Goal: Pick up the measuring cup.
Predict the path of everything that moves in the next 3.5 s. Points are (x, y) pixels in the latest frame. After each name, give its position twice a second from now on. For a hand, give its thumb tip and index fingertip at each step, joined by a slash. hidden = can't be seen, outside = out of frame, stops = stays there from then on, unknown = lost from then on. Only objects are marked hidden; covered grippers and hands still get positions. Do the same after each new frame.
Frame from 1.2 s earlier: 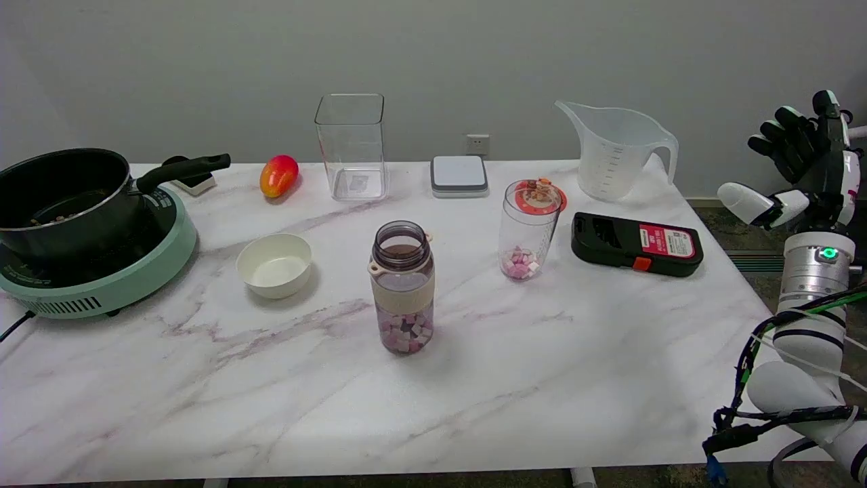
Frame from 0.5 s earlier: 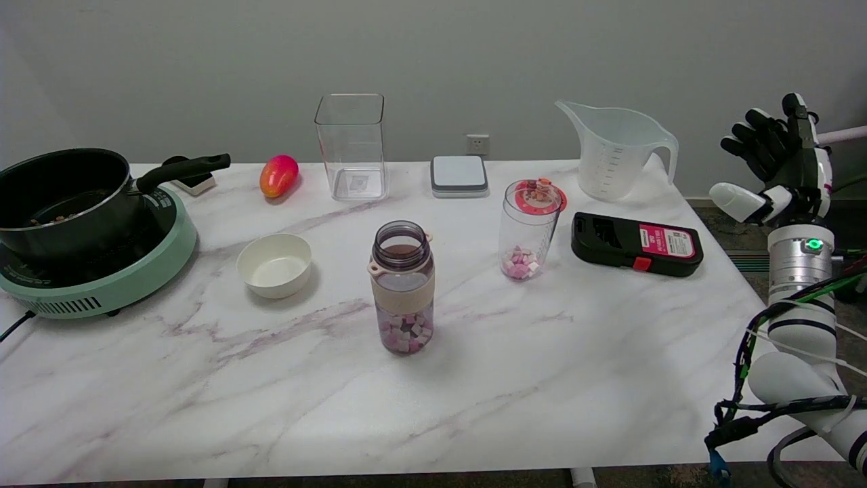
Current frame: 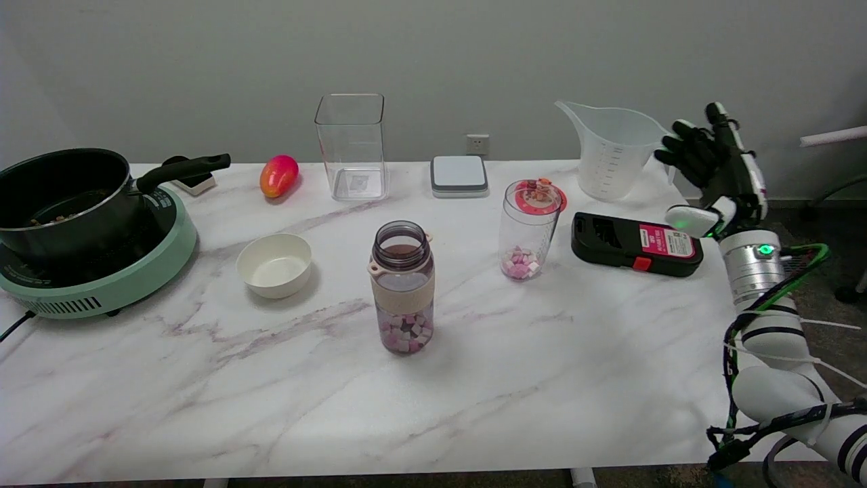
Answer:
clear measuring cup with pink candies: (528, 230) (528, 230) (528, 230) (528, 230) (528, 230) (528, 230) (529, 218) (531, 206)
black and white five-fingered robot hand: (669, 216)/(713, 107) (631, 229)/(654, 123) (593, 243)/(595, 138) (561, 247)/(558, 152) (532, 247)/(532, 161) (504, 237)/(523, 167) (503, 224)/(520, 162) (502, 210)/(517, 158)

